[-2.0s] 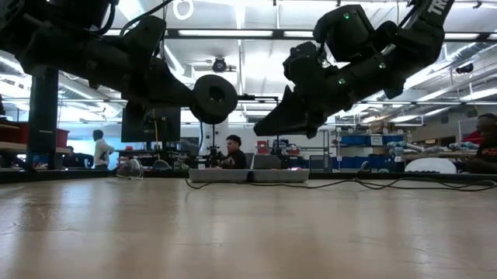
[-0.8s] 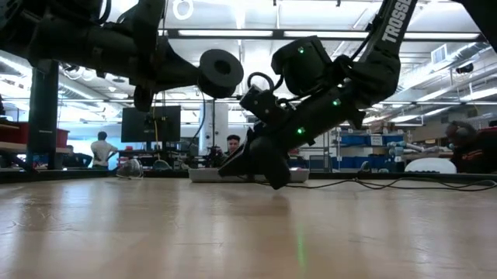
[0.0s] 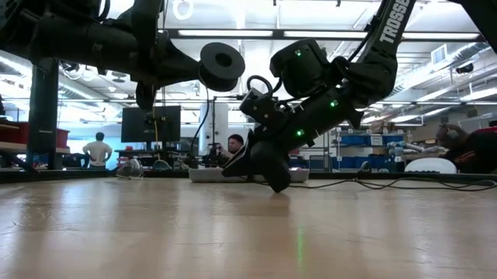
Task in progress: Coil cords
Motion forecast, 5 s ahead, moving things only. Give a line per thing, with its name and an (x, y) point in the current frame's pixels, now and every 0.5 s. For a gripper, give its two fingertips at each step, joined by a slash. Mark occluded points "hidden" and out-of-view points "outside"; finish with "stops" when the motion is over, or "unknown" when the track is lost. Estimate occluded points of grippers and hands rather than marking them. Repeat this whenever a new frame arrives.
black spool: (221, 67) (220, 72) (215, 95) (212, 119) (220, 126) (235, 130) (252, 102) (245, 78) (236, 90) (226, 112) (222, 121)
black cord: (342, 181) (353, 182) (365, 175) (363, 165) (357, 153) (349, 128) (326, 163) (339, 181) (344, 184) (346, 183) (348, 183)
robot's left gripper: (207, 71)/(207, 71) (206, 76)/(206, 76) (201, 97)/(201, 97) (199, 122)/(199, 122) (203, 132)/(203, 132) (223, 128)/(223, 128) (240, 103)/(240, 103) (232, 79)/(232, 79) (220, 107)/(220, 107) (208, 125)/(208, 125) (209, 121)/(209, 121)
robot's right gripper: (224, 173)/(225, 170) (250, 184)/(250, 184) (307, 148)/(307, 148) (309, 113)/(309, 113) (282, 74)/(282, 74) (255, 34)/(255, 34) (240, 67)/(240, 67) (265, 108)/(265, 108) (269, 100)/(269, 101) (257, 75)/(258, 76) (306, 108)/(306, 108)

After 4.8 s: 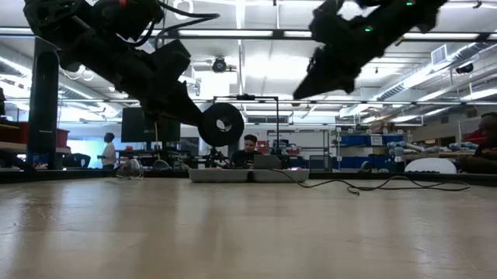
black spool: (221, 125) (225, 116) (229, 108) (229, 109) (228, 112) (228, 108) (230, 102) (231, 96) (219, 112) stops
black cord: (348, 183) (348, 183) (348, 183) (348, 180) (345, 163) (338, 165) (332, 173) (325, 181) (330, 181) stops
robot's left gripper: (208, 125)/(208, 125) (215, 111)/(215, 111) (216, 109)/(216, 109) (217, 108)/(217, 108) (214, 113)/(214, 113) (212, 115)/(212, 115) (221, 96)/(221, 96) (217, 99)/(217, 99) (205, 114)/(205, 114) stops
robot's right gripper: (294, 96)/(294, 96) (298, 143)/(298, 143) (286, 178)/(292, 177) (287, 176)/(287, 176) (293, 120)/(293, 120) (240, 79)/(240, 79) (222, 123)/(222, 123) (250, 144)/(250, 144) (258, 141)/(258, 141) (264, 152)/(265, 155) (289, 183)/(290, 186)

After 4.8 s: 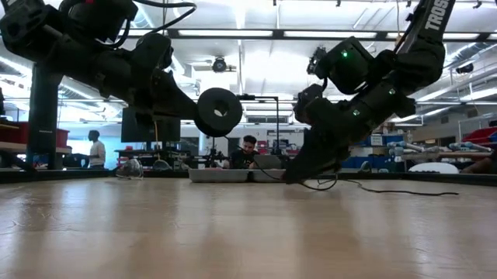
black spool: (218, 112) (219, 111) (226, 91) (225, 94) (225, 94) (226, 91) (228, 82) (229, 79) (230, 73) (230, 68) (231, 60)
black cord: (330, 182) (330, 182) (328, 181) (328, 181) (328, 181) (327, 181) (326, 181) (325, 181) (323, 181) (321, 181) (318, 181)
robot's left gripper: (204, 115)/(204, 115) (205, 113)/(205, 113) (211, 96)/(211, 96) (211, 99)/(211, 98) (211, 97)/(211, 97) (211, 97)/(211, 97) (214, 87)/(214, 87) (214, 87)/(214, 87) (215, 81)/(215, 81) (217, 73)/(217, 73) (218, 68)/(218, 68)
robot's right gripper: (283, 178)/(285, 181) (294, 188)/(295, 190) (299, 189)/(299, 189) (315, 146)/(315, 146) (300, 154)/(300, 155) (293, 168)/(296, 169) (306, 183)/(306, 183) (294, 169)/(295, 169) (293, 174)/(295, 173) (295, 179)/(297, 178) (286, 168)/(287, 168)

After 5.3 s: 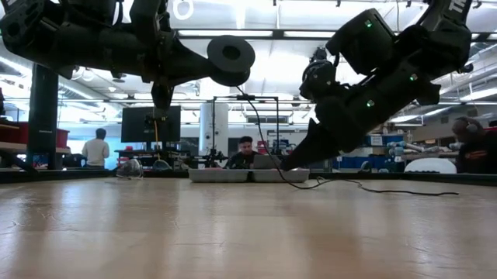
black spool: (231, 60) (231, 62) (230, 64) (225, 95) (221, 114) (217, 115) (214, 114) (215, 110) (216, 108) (218, 105) (222, 99)
black cord: (318, 181) (317, 181) (323, 177) (315, 176) (310, 177) (308, 179) (306, 181) (302, 182) (307, 182) stops
robot's left gripper: (218, 68)/(218, 68) (217, 69)/(217, 69) (217, 72)/(217, 72) (205, 113)/(205, 113) (208, 113)/(208, 113) (211, 108)/(211, 108) (202, 113)/(202, 113) (202, 109)/(202, 109) (204, 108)/(204, 108) (205, 106)/(205, 106) (209, 100)/(209, 100)
robot's right gripper: (283, 167)/(284, 167) (268, 190)/(271, 188) (295, 174)/(295, 174) (270, 101)/(270, 101) (208, 102)/(208, 102) (206, 136)/(209, 137) (221, 138)/(223, 138) (218, 97)/(221, 100) (235, 136)/(238, 138) (287, 169)/(291, 171) (345, 150)/(350, 149)

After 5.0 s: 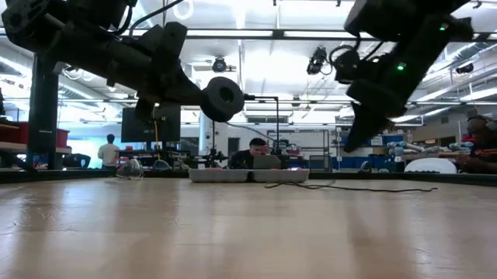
black spool: (222, 99) (224, 93) (226, 86) (228, 80) (226, 92) (224, 104) (222, 109) (223, 103) (223, 93) (220, 92) (218, 89)
black cord: (309, 180) (306, 182) (304, 185) (301, 188) (301, 174) (300, 160) (295, 164) (287, 182) (290, 180) (288, 180) (286, 179)
robot's left gripper: (209, 100)/(209, 100) (212, 94)/(212, 94) (214, 87)/(214, 87) (215, 82)/(215, 82) (219, 75)/(219, 75) (209, 108)/(209, 108) (208, 110)/(208, 110) (212, 100)/(212, 100) (207, 95)/(207, 95) stops
robot's right gripper: (345, 150)/(350, 149) (314, 137)/(317, 144) (271, 186)/(274, 187) (276, 193)/(277, 193) (295, 186)/(295, 186) (301, 117)/(301, 117) (228, 69)/(228, 69) (217, 125)/(217, 125) (249, 156)/(250, 156) (271, 157)/(274, 162) (263, 167)/(264, 163)

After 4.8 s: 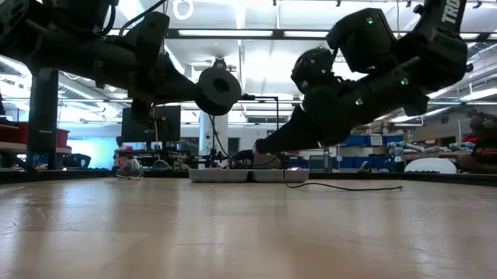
black spool: (217, 91) (219, 86) (220, 84) (220, 85) (220, 86) (221, 85) (221, 84) (221, 84) (220, 86) (218, 99) (217, 112)
black cord: (287, 179) (285, 179) (282, 178) (279, 178) (280, 177) (280, 177) (280, 177) (280, 176) (291, 164) (296, 135) (280, 120)
robot's left gripper: (204, 94)/(204, 94) (207, 83)/(207, 83) (206, 87)/(206, 87) (206, 90)/(206, 90) (206, 89)/(206, 89) (206, 88)/(206, 88) (206, 88)/(206, 88) (206, 88)/(206, 88) (207, 87)/(207, 87) (204, 97)/(204, 97) (200, 120)/(200, 120)
robot's right gripper: (258, 148)/(260, 148) (270, 181)/(269, 175) (240, 148)/(242, 144) (299, 185)/(298, 178) (326, 156)/(330, 150) (287, 130)/(287, 123) (263, 145)/(259, 133) (265, 155)/(263, 148) (277, 150)/(277, 150) (294, 91)/(294, 91) (248, 58)/(248, 58)

